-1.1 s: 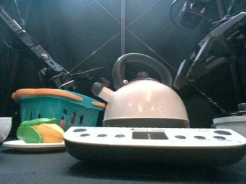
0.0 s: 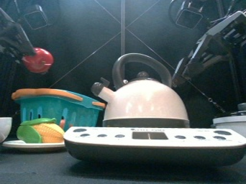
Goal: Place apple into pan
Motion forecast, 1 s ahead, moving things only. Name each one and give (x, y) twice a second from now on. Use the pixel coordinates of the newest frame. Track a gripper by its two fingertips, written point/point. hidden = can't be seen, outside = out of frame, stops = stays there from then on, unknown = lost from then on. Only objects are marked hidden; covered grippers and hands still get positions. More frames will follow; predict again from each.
red apple: (38, 60) (1, 79) hidden
white bowl: (3, 130) (3, 130) (3, 135)
left gripper: (35, 54)/(25, 63) (18, 75)/(5, 92) (7, 86)/(3, 96)

